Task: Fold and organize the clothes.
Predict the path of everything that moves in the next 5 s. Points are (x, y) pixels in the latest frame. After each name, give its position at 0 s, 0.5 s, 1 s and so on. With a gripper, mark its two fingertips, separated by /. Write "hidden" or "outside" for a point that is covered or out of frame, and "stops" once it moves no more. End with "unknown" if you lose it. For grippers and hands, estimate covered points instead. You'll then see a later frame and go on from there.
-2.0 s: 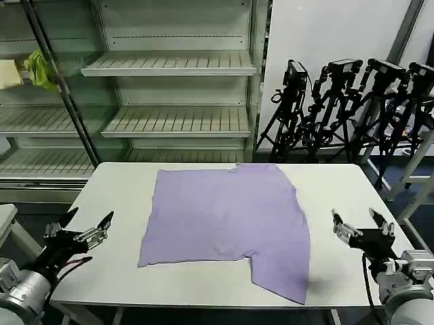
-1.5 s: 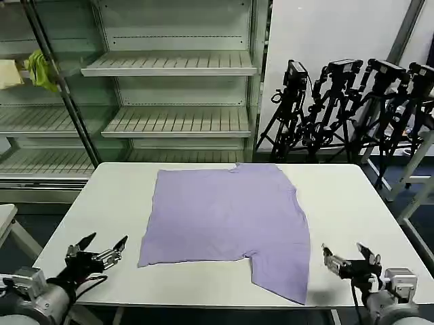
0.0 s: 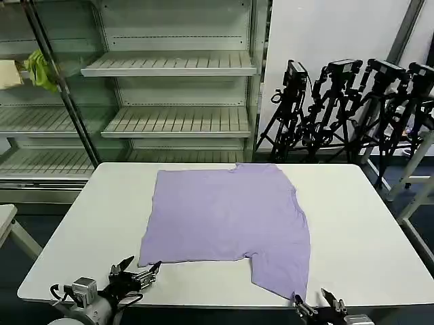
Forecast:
lavender T-shirt: (233, 222) (233, 222) (233, 222) (233, 222) (233, 223) (232, 227) (231, 228) (227, 223) (225, 215) (224, 208) (224, 206)
robot's left gripper: (136, 256)/(159, 259) (136, 257)/(159, 260) (143, 258)/(154, 259) (148, 260)/(148, 260) (145, 261)/(146, 261) (139, 264)/(139, 264) (138, 261)/(138, 261) (141, 249)/(141, 249) (144, 233)/(144, 233) (143, 215)/(143, 216) (143, 207)/(143, 207)
robot's right gripper: (294, 291)/(320, 288) (291, 294)/(316, 291) (292, 297)/(307, 294) (301, 298)/(301, 298) (306, 298)/(306, 298) (314, 293)/(314, 293) (317, 280)/(317, 280) (307, 241)/(307, 241) (301, 217)/(301, 217) (300, 208)/(300, 208) (297, 198)/(297, 198)

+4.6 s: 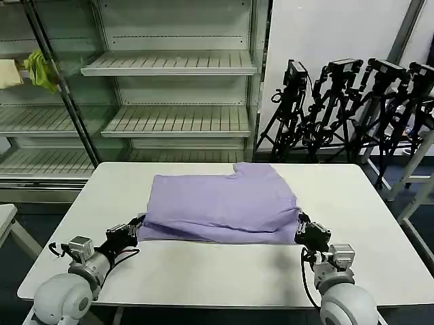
robot's left gripper: (142, 213)/(142, 213) (144, 208)/(144, 208) (145, 209)/(145, 209) (147, 211)/(147, 211) (137, 210)/(159, 214) (130, 209)/(152, 212) (129, 220)/(151, 223) (128, 204)/(151, 208) (133, 189)/(154, 191) (124, 187)/(145, 188) (134, 214)/(156, 217)
robot's right gripper: (299, 206)/(299, 206) (297, 196)/(297, 196) (298, 186)/(298, 186) (294, 186)/(294, 186) (280, 189)/(304, 186) (286, 191)/(311, 187) (296, 212)/(322, 207) (299, 221)/(325, 216) (300, 223)/(326, 219) (298, 227)/(324, 223) (292, 228)/(318, 223)

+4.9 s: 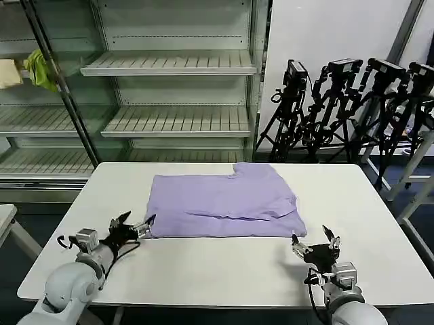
lavender T-shirt: (224, 204) (224, 204) (224, 204) (227, 205) (228, 206) (227, 207) (227, 207) (227, 207) (226, 207) (225, 209) (225, 219)
robot's left gripper: (133, 211)/(154, 213) (139, 226)/(160, 229) (138, 229)/(160, 232) (147, 232)/(148, 232) (144, 233)/(145, 233) (143, 235)/(150, 236) (135, 231)/(157, 235) (147, 235)/(147, 235) (147, 235)/(147, 235) (146, 237)/(146, 237) (141, 247)/(142, 248)
robot's right gripper: (293, 228)/(319, 223) (288, 224)/(312, 220) (291, 226)/(303, 224) (298, 228)/(298, 228) (297, 232)/(297, 232) (294, 232)/(294, 232) (292, 232)/(292, 232) (291, 232)/(291, 232) (290, 233)/(290, 233) (292, 235)/(292, 235) (298, 247)/(298, 247)

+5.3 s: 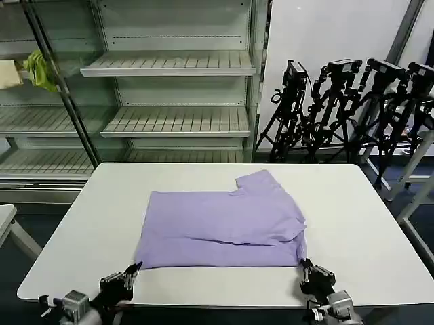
lavender T-shirt: (225, 226) (228, 246) (230, 252) stops
robot's left gripper: (140, 261)/(140, 261) (134, 290)/(135, 290) (124, 292)/(145, 298) (119, 290)/(145, 298) (116, 282)/(142, 290) (107, 268)/(134, 275) (101, 231)/(129, 236) (111, 210)/(135, 212) (124, 210)/(147, 212) (134, 209)/(155, 213) (143, 210)/(163, 214)
robot's right gripper: (303, 258)/(303, 258) (315, 277)/(315, 277) (307, 290)/(333, 280) (306, 288)/(333, 278) (308, 281)/(335, 272) (314, 261)/(343, 253) (312, 216)/(341, 210) (281, 188)/(304, 184) (265, 177)/(284, 173) (263, 179)/(281, 176) (263, 186)/(281, 183)

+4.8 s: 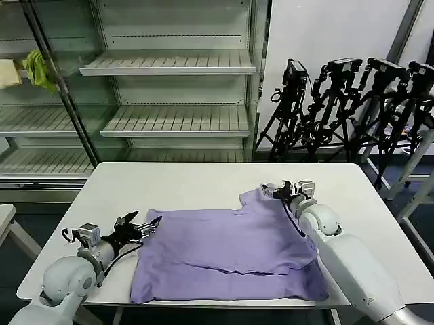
robot's left gripper: (140, 210)/(160, 213) (146, 211)/(166, 215) (146, 209)/(165, 213) (149, 211)/(160, 213) (148, 211)/(156, 213) (149, 213)/(149, 213) (149, 213)/(149, 213) (148, 211)/(148, 211) (139, 207)/(156, 211) (144, 207)/(158, 211) (151, 211)/(151, 211)
robot's right gripper: (264, 184)/(282, 180) (262, 190)/(280, 186) (262, 193)/(280, 189) (262, 191)/(276, 188) (266, 187)/(273, 186) (268, 187)/(269, 187) stops

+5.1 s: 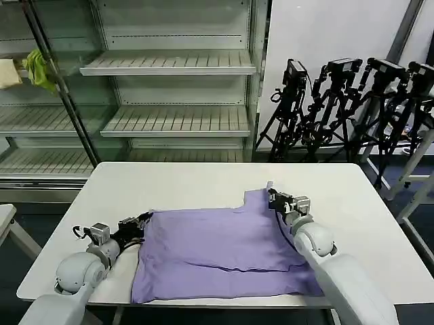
robot's left gripper: (151, 211)/(151, 211) (150, 210)/(150, 210) (147, 209)/(147, 209) (140, 206)/(160, 212) (143, 206)/(161, 212) (153, 210)/(156, 211) (154, 213)/(154, 213) (153, 213)/(153, 213) (149, 211)/(149, 211) (142, 205)/(142, 205) (141, 209)/(141, 209)
robot's right gripper: (269, 187)/(269, 187) (268, 187)/(268, 187) (267, 184)/(267, 184) (264, 184)/(264, 184) (260, 185)/(260, 185) (260, 185)/(260, 185) (260, 185)/(260, 185) (261, 184)/(261, 184) (266, 182)/(266, 182) (272, 183)/(272, 183) (283, 189)/(283, 189)

